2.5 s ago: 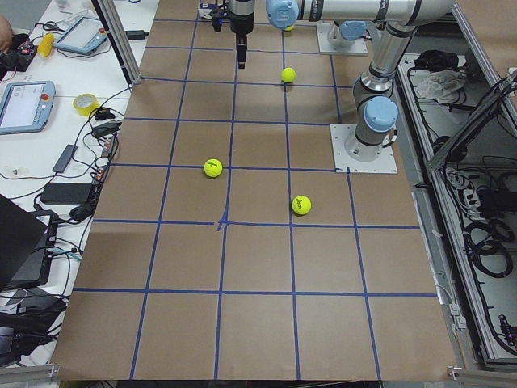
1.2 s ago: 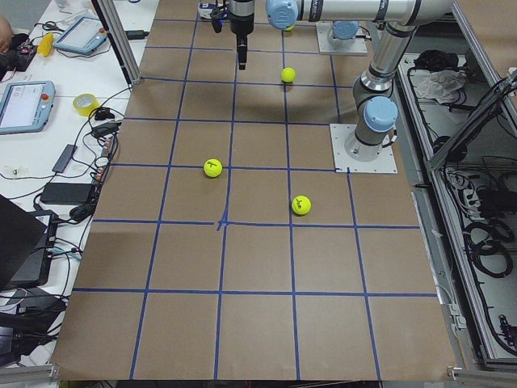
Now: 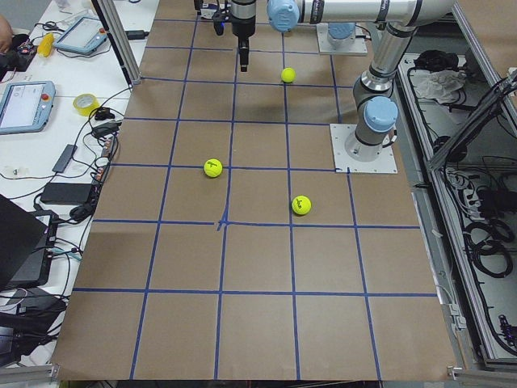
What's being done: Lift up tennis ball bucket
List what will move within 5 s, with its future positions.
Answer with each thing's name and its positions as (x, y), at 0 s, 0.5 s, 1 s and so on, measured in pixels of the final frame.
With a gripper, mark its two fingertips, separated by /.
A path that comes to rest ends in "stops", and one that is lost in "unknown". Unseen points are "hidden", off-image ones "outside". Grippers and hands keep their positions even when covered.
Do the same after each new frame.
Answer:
clear tennis ball can with white label: (209, 11) (209, 8) (208, 5) (208, 20) (209, 39) (212, 56) (220, 69) (227, 82) (227, 86) (224, 88) (221, 89)
right black gripper: (244, 72)/(244, 66) (244, 72)/(244, 66) (243, 72)/(243, 66) (242, 75)/(242, 69) (240, 79)/(240, 73) (239, 83)/(239, 77) (240, 87)/(240, 81) (240, 90)/(240, 84) (236, 94)/(236, 87) (231, 97)/(231, 90) (227, 99)/(227, 93)
left black gripper: (199, 14)/(221, 14) (198, 12)/(219, 12) (197, 10)/(218, 10) (198, 24)/(218, 25) (200, 42)/(219, 44) (203, 59)/(221, 61) (211, 72)/(228, 74) (218, 85)/(236, 87) outside outside outside

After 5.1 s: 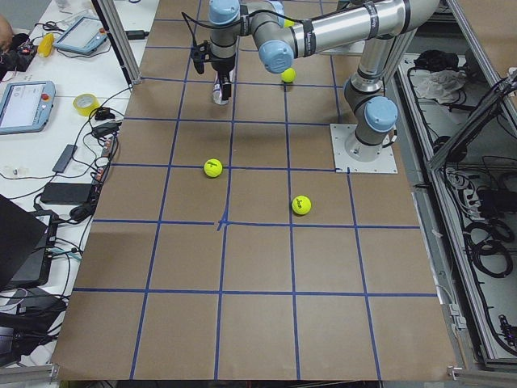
clear tennis ball can with white label: (221, 90) (219, 90) (217, 90) (217, 91) (218, 90) (216, 89) (214, 88) (210, 86) (200, 81) (194, 80) (195, 82)
right black gripper: (225, 100)/(225, 94) (216, 104)/(216, 97) (206, 107)/(207, 101) (204, 105)/(205, 99) (208, 100)/(209, 94) (209, 98)/(210, 94) (210, 97)/(210, 94) (206, 91)/(206, 88) (193, 75)/(193, 73) (185, 65)/(185, 63) (187, 65)/(187, 63)

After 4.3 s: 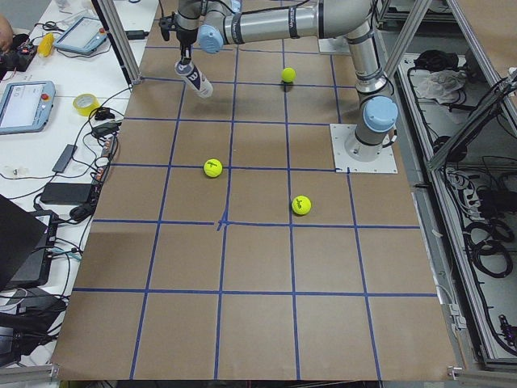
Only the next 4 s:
clear tennis ball can with white label: (194, 78) (194, 81) (194, 85) (193, 89) stops
right black gripper: (184, 65)/(184, 63) (186, 65)/(186, 63) (188, 66)/(188, 64) (191, 65)/(191, 63) (198, 54)/(198, 49) (208, 65)/(208, 60) (218, 76)/(218, 71) (225, 80)/(225, 74) (228, 79)/(228, 74)

